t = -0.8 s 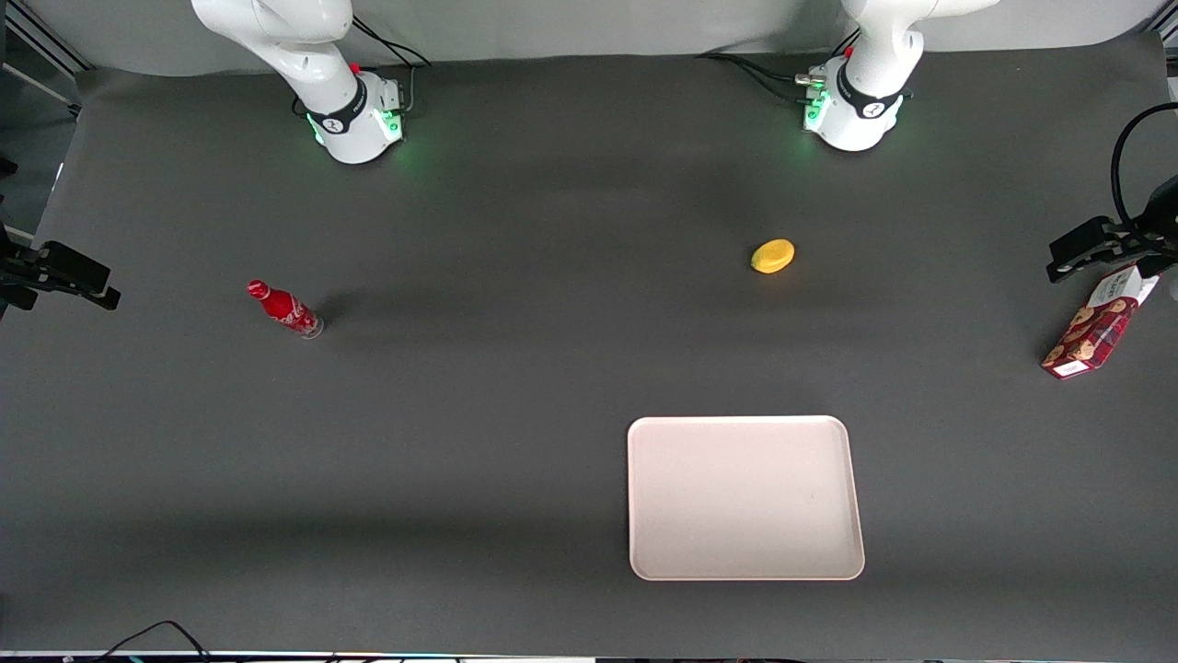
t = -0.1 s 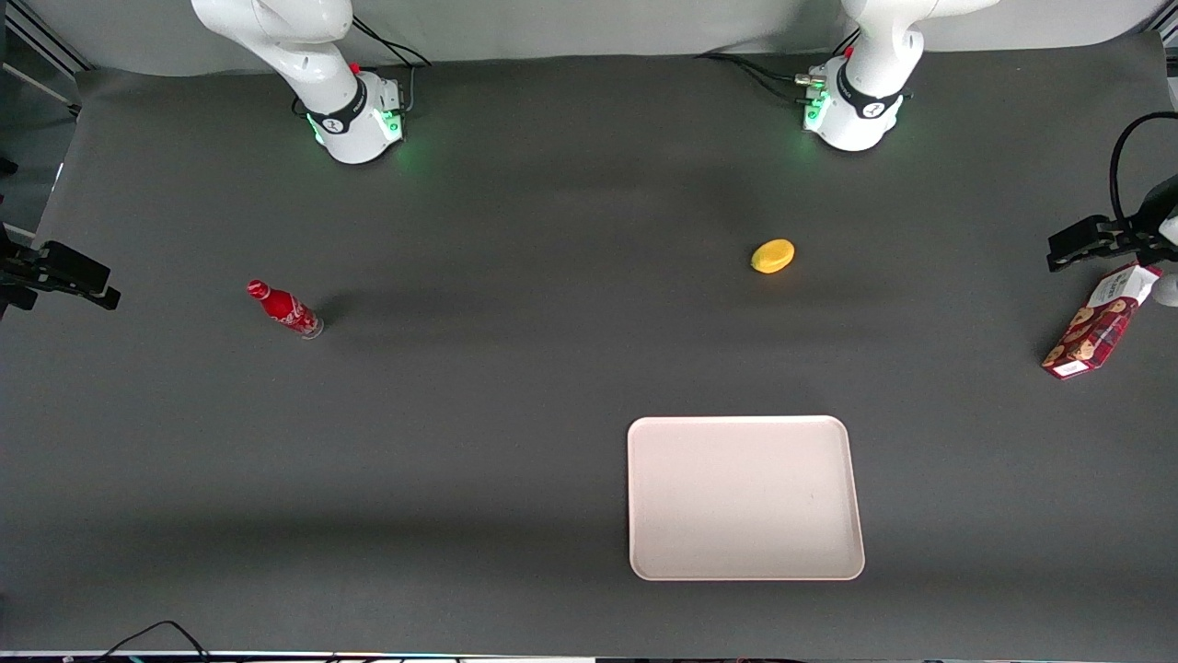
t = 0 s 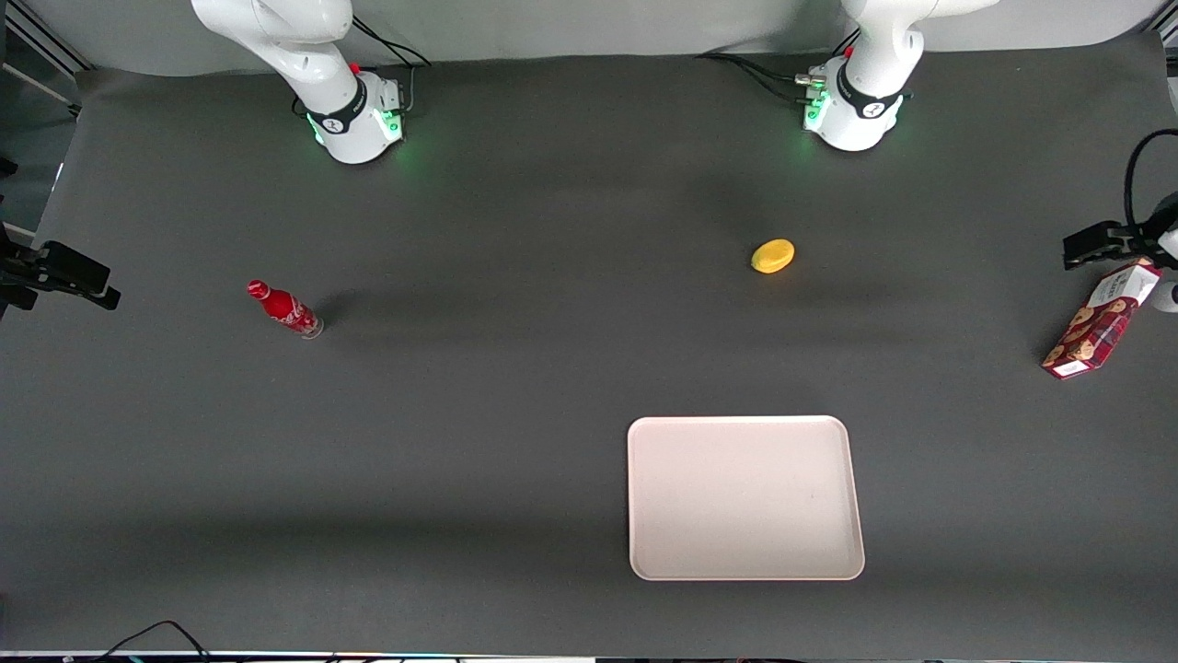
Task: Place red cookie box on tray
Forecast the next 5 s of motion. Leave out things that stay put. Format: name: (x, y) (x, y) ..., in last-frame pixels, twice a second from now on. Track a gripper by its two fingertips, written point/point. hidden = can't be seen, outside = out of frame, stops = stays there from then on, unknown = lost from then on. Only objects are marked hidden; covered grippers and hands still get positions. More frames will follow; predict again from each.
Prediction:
red cookie box: (1101, 320) (1101, 320) (1101, 320) (1101, 320) (1101, 320) (1103, 322) (1122, 329) (1095, 351) (998, 379) (875, 426) (840, 471)
gripper: (1065, 263)/(1148, 260) (1126, 268)/outside (1120, 275)/outside (1084, 301)/(1132, 333) (1083, 312)/(1128, 342) (1089, 326)/(1098, 333) (1107, 335)/(1115, 340) (1105, 364)/(1114, 367) (991, 391)/(999, 392) (863, 441)/(871, 441) (837, 486)/(844, 486)

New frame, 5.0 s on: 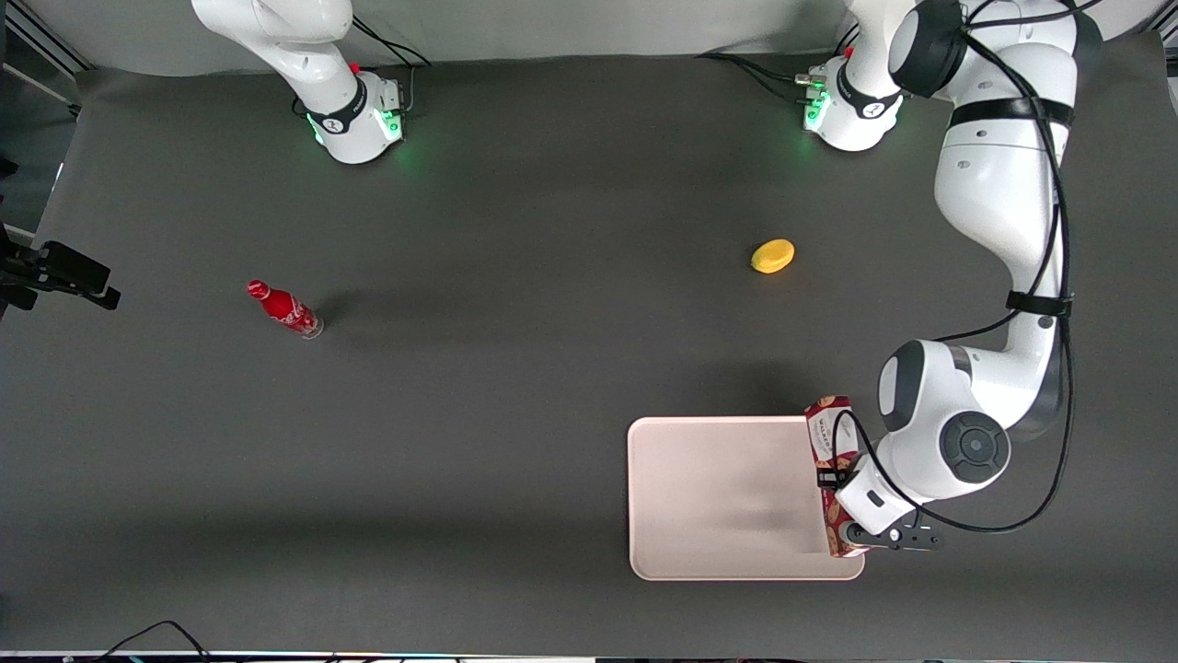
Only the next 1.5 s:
gripper: (836, 487)/(843, 487) (827, 489)/(838, 489) (820, 496)/(873, 499) (930, 439)/(998, 437)

